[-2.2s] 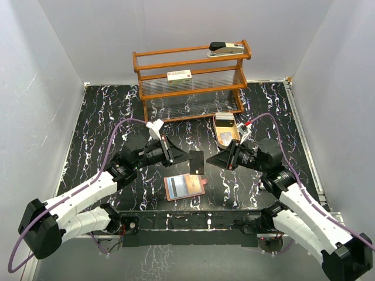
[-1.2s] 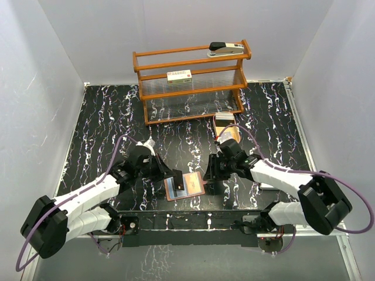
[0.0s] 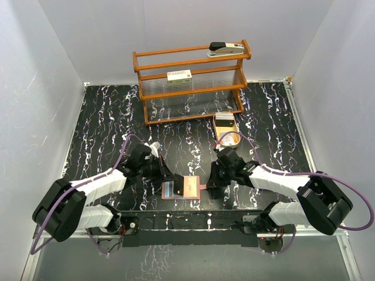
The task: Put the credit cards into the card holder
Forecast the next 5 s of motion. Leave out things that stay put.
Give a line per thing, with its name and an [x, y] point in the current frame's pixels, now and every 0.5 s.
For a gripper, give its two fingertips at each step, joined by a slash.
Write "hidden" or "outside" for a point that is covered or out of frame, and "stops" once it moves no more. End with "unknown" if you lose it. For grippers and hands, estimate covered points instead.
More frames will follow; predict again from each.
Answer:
black credit card: [179, 184] [178, 186] [178, 187] [179, 187] [180, 187] [182, 187] [182, 187] [187, 187] [192, 187] stops
robot's left gripper: [175, 178]/[176, 178] [175, 181]/[175, 181] [174, 181]/[175, 181] [175, 181]/[176, 180] [177, 180]/[178, 180] [176, 180]/[181, 177] [174, 181]/[182, 176] [180, 185]/[188, 181] [188, 185]/[196, 181] [183, 183]/[193, 179] [165, 176]/[174, 170]
robot's right gripper: [207, 186]/[208, 186] [207, 185]/[209, 185] [208, 185]/[209, 185] [207, 185]/[208, 185] [207, 186]/[209, 186] [207, 184]/[209, 184] [207, 186]/[208, 186] [207, 186]/[208, 186] [207, 187]/[208, 187] [207, 181]/[212, 181] [197, 183]/[202, 183]

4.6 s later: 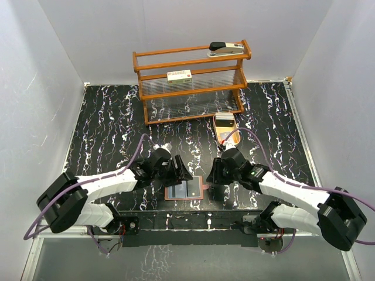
black credit card: [193, 187] [193, 187] [193, 187] [193, 187] [192, 187] [192, 187] [191, 186] [190, 186] [186, 183] [183, 181] hidden
pink leather card holder: [184, 188] [184, 188] [184, 188] [184, 188] [183, 188] [183, 188] [182, 187] [181, 187] [177, 184] [174, 181] [174, 181]
robot's left gripper: [181, 181]/[191, 177] [163, 177]/[173, 170] [164, 180]/[172, 173] [166, 181]/[174, 174] [167, 182]/[175, 175] [170, 180]/[174, 176] [172, 180]/[174, 178] [174, 178]/[175, 178] [171, 172]/[172, 172] [174, 172]/[180, 170] [178, 175]/[186, 171]
robot's right gripper: [207, 180]/[212, 180] [193, 184]/[197, 184] [180, 183]/[182, 183] [181, 185]/[182, 185] [180, 185]/[182, 185] [180, 185]/[181, 185] [179, 184]/[182, 184] [180, 184]/[183, 184] [185, 178]/[192, 176] [193, 171]/[202, 170] [198, 159]/[209, 156]

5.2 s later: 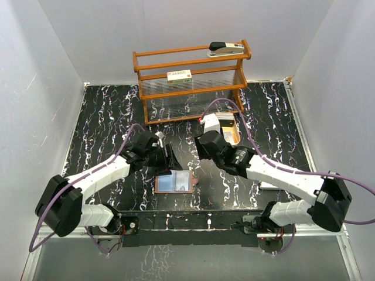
black credit card: [224, 123] hidden hidden hidden hidden hidden hidden [224, 121] [224, 119] [222, 117] [209, 133]
robot's left gripper: [171, 173]/[181, 168] [158, 173]/[170, 169] [155, 170]/[168, 169] [154, 170]/[167, 169] [154, 170]/[167, 169] [154, 170]/[168, 170] [154, 170]/[168, 170] [155, 170]/[168, 170] [154, 170]/[167, 169] [151, 174]/[163, 171] [152, 183]/[162, 179]
robot's right gripper: [200, 147]/[212, 143] [220, 128]/[231, 120] [224, 124]/[233, 112] [225, 125]/[232, 112] [227, 122]/[233, 110] [227, 121]/[232, 112] [228, 120]/[232, 113] [229, 115]/[231, 111] [230, 112]/[230, 110] [219, 112]/[220, 111] [210, 128]/[211, 128]

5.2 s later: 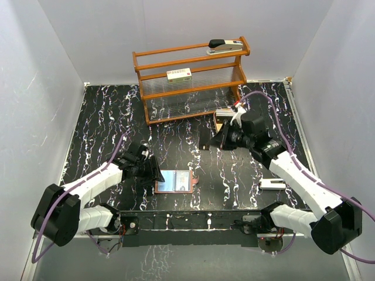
black credit card: [204, 139] [187, 171] [185, 179] stops
pink leather card holder: [174, 181] [178, 180] [180, 180] [180, 180] [182, 180] stops
robot's left gripper: [154, 184]/[163, 180] [162, 183]/[166, 181] [160, 185]/[166, 182] [161, 184]/[164, 183] [162, 184]/[163, 184] [163, 185]/[164, 185] [164, 185]/[165, 184] stops
robot's right gripper: [207, 143]/[208, 143] [190, 173]/[191, 173] [187, 180]/[188, 181] [187, 182]/[188, 183] [189, 182]/[190, 182] [189, 181]/[190, 181] [189, 181]/[190, 181] [189, 179]/[190, 180] [185, 177]/[190, 179] stops

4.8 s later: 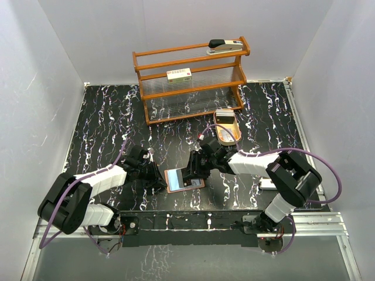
black credit card: [184, 177] [184, 177] [181, 178] [179, 179] [177, 179] [175, 178] stops
robot's left gripper: [166, 185]/[167, 185] [167, 186]/[167, 185] [167, 186]/[167, 185] [167, 186]/[168, 185] [166, 186]/[167, 185] [163, 184]/[164, 183] [161, 178]/[163, 178] [153, 163]/[170, 162] [148, 163]/[166, 165] stops
robot's right gripper: [184, 176]/[190, 177] [185, 175]/[193, 175] [183, 176]/[189, 177] [180, 178]/[184, 178] [179, 175]/[186, 174] [194, 142]/[201, 140] [206, 117]/[214, 115] [224, 110]/[231, 106] [223, 116]/[228, 107] [223, 121]/[228, 110] [222, 121]/[226, 110]

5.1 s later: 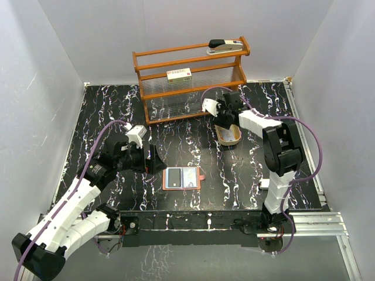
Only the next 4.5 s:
black credit card: hidden hidden hidden hidden [225, 120] [225, 118] [219, 117] [197, 137] [186, 158] [182, 160]
robot's left gripper: [149, 163]/[166, 166] [149, 163]/[166, 166] [149, 163]/[166, 166] [149, 163]/[166, 166] [149, 163]/[166, 166] [150, 163]/[167, 166] [148, 162]/[165, 165] [160, 159]/[171, 157] [173, 152]/[177, 149] [178, 151]/[178, 151]
robot's right gripper: [222, 123]/[226, 112] [224, 118]/[228, 109] [225, 118]/[227, 111] [225, 117]/[227, 112] [225, 116]/[227, 113] [226, 117]/[227, 115] [219, 109]/[220, 108] [199, 138]/[200, 137] [190, 160]/[190, 159] [186, 161]/[186, 161]

